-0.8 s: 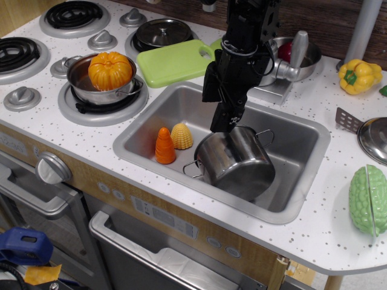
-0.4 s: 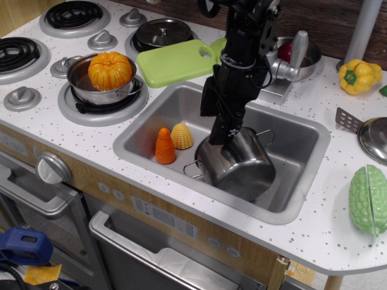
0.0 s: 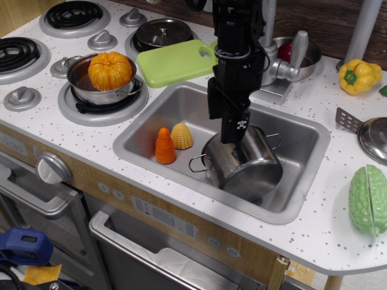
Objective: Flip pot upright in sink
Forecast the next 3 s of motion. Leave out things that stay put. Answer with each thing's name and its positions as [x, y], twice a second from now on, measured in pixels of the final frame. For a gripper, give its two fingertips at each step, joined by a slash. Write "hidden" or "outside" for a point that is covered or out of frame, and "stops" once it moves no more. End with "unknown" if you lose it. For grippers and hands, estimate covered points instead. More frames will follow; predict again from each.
steel pot with two handles: [242, 163] [231, 163] [233, 164] [235, 165] [235, 163] [235, 161] [235, 159]
black robot gripper: [229, 143]/[216, 119] [242, 143]/[223, 125] [237, 153]/[215, 138] [235, 166]/[217, 153] [240, 166]/[223, 153] [246, 167]/[229, 153] [252, 168]/[235, 153]

